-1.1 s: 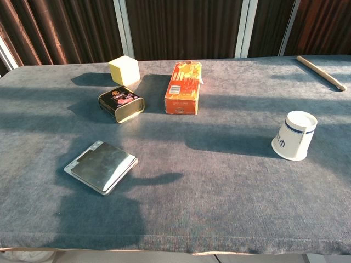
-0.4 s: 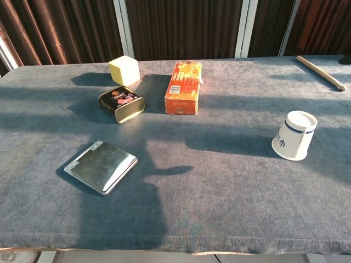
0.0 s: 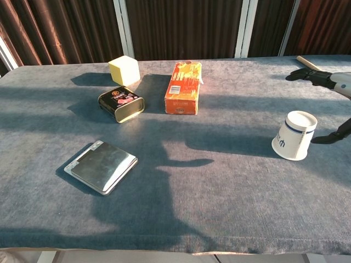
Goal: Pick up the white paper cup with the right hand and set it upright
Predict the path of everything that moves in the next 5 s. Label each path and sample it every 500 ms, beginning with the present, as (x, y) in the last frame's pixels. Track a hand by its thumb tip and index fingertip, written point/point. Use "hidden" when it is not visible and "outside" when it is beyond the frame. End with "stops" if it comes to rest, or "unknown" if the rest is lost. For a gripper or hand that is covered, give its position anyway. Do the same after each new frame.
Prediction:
white paper cup: (295, 136) (295, 136) (293, 132) (286, 118) (280, 127) (283, 139) (283, 139) (282, 138) (278, 129) (273, 132) (273, 144)
right robot hand: (311, 141)/(286, 78) (297, 146)/(273, 98) (289, 139)/(281, 117) (281, 121)/(276, 101) (283, 131)/(269, 110) (285, 149)/(264, 117) (287, 156)/(260, 117) (289, 152)/(268, 120) (280, 144)/(270, 112) (277, 146)/(267, 113) (280, 157)/(262, 124)

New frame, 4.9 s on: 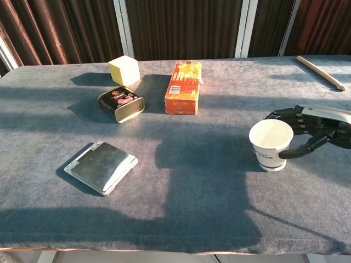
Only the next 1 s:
white paper cup: (271, 144) (280, 146) (280, 146)
right robot hand: (279, 155)/(263, 123) (286, 163)/(258, 129) (318, 163)/(278, 100)

